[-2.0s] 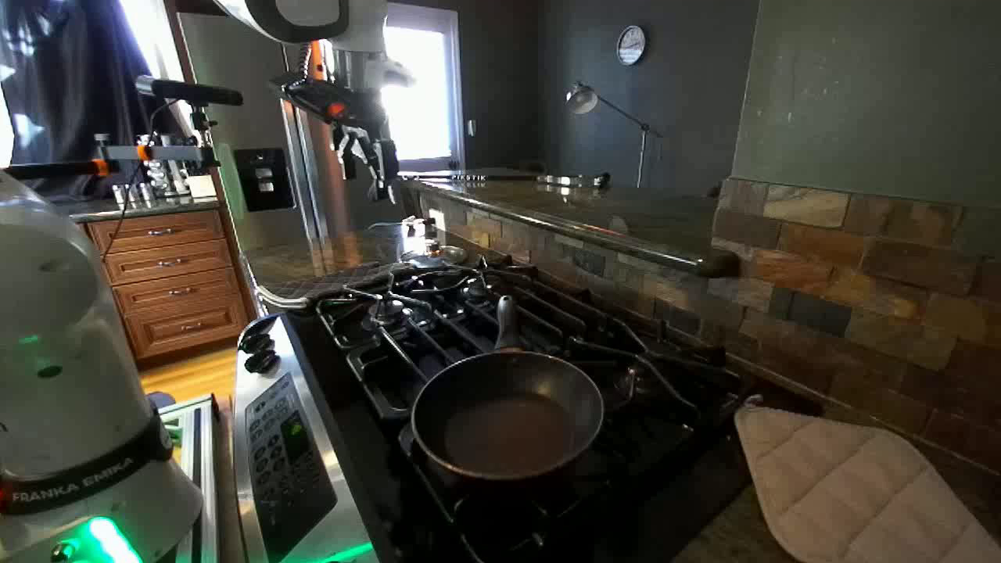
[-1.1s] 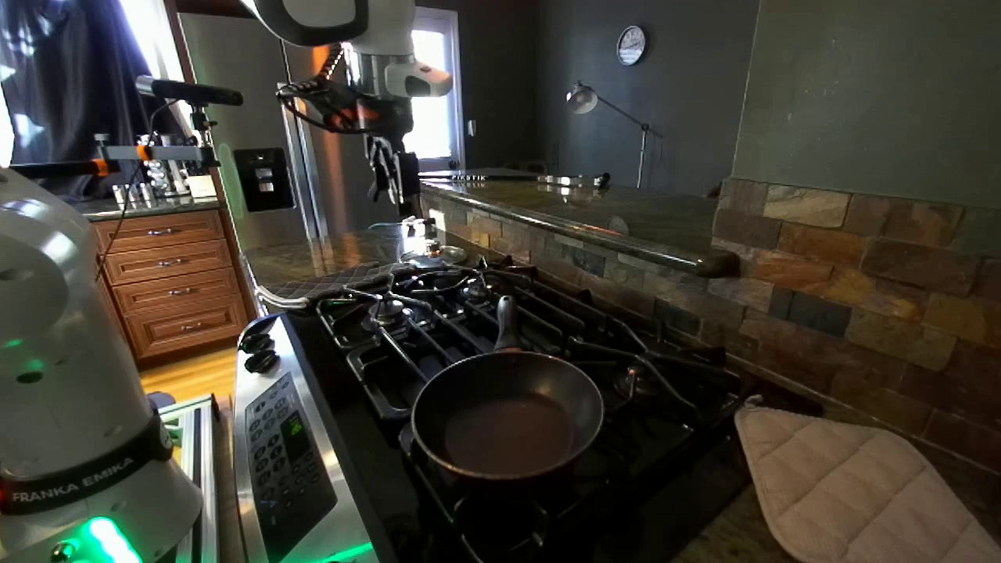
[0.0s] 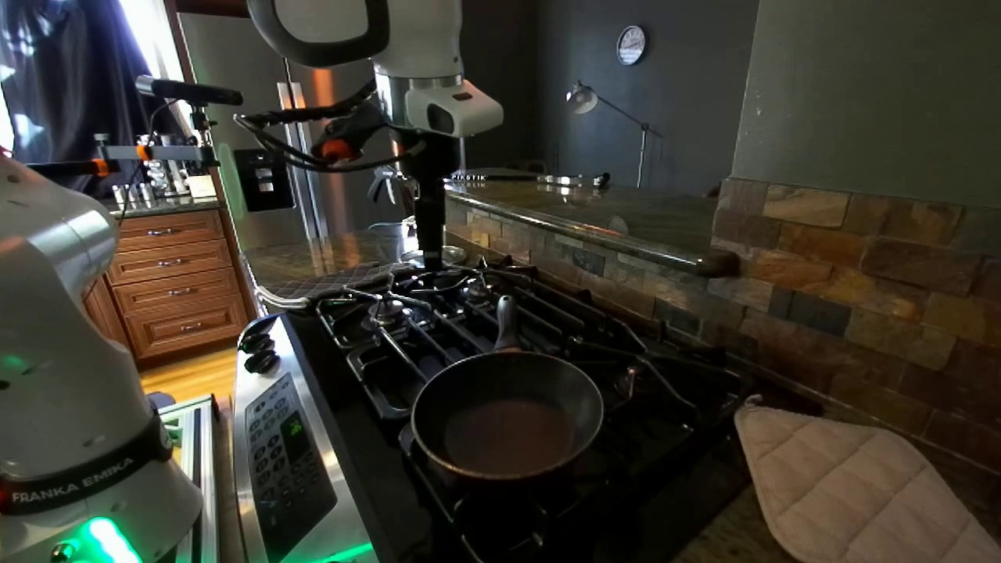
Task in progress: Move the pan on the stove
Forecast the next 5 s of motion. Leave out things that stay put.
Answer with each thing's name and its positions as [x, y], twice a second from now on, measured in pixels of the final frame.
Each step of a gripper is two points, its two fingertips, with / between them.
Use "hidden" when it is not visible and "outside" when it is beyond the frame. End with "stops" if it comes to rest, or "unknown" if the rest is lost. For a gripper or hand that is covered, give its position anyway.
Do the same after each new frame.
dark frying pan: [507, 411] [507, 411] [507, 411] [507, 411] [507, 411] [507, 411] [507, 411] [507, 409] [507, 404] [508, 400] [510, 388]
gripper: [436, 271]/[437, 237] [462, 335]/[478, 286] [477, 395]/[483, 332] [485, 427]/[483, 357] [473, 493]/[476, 408] [468, 516]/[473, 428] [476, 519]/[482, 433] [480, 503]/[484, 459] [481, 498]/[485, 462] [492, 480]/[494, 466] [499, 472]/[500, 460]

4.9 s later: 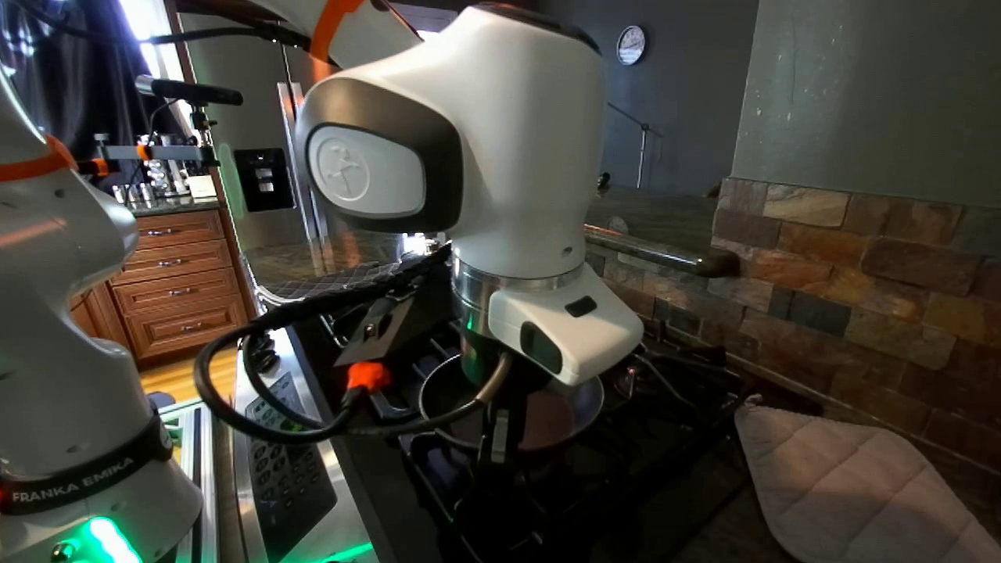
dark frying pan: [510, 394] [508, 372] [496, 352] [483, 343] [460, 327] [444, 318] [438, 316] [423, 308] [402, 304] [390, 298] [385, 294]
gripper: [498, 475]/[499, 463] [499, 440]/[499, 429] [492, 410]/[492, 401] [483, 399]/[482, 390] [459, 379]/[458, 371] [445, 362]/[443, 355] [441, 358]/[439, 351] [431, 350]/[429, 344] [409, 339]/[406, 333] [407, 328]/[403, 322] [404, 319]/[401, 315]

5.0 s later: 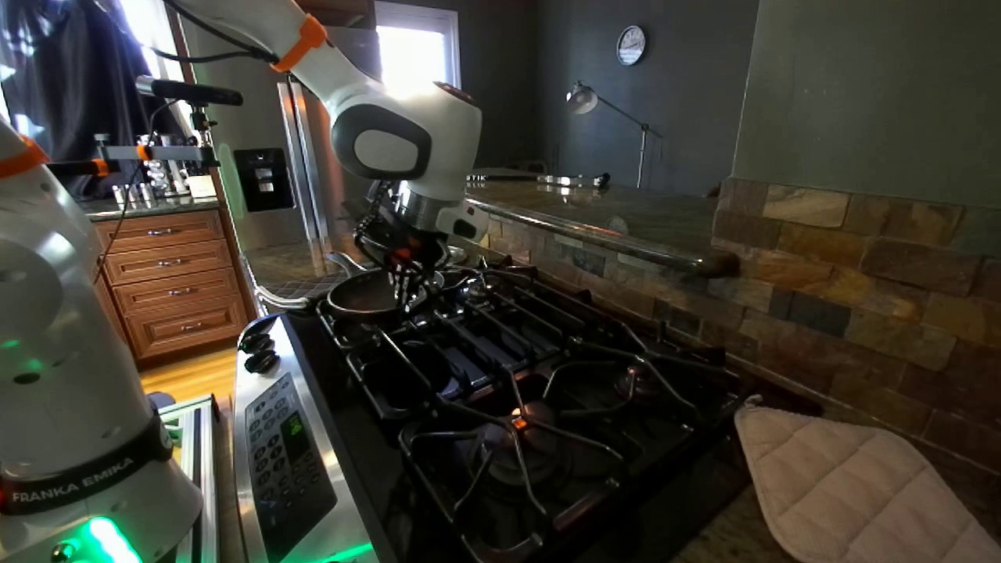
dark frying pan: [385, 294] [380, 292] [374, 291] [374, 289] [373, 287] [372, 286] stops
gripper: [404, 319]/[401, 315] [404, 319]/[400, 315] [398, 318]/[394, 313] [401, 314]/[397, 310] [406, 307]/[401, 303] [406, 306]/[401, 302] [406, 306]/[401, 302] [406, 306]/[401, 302] [404, 305]/[399, 301] [404, 304]/[399, 299] [415, 306]/[397, 288]

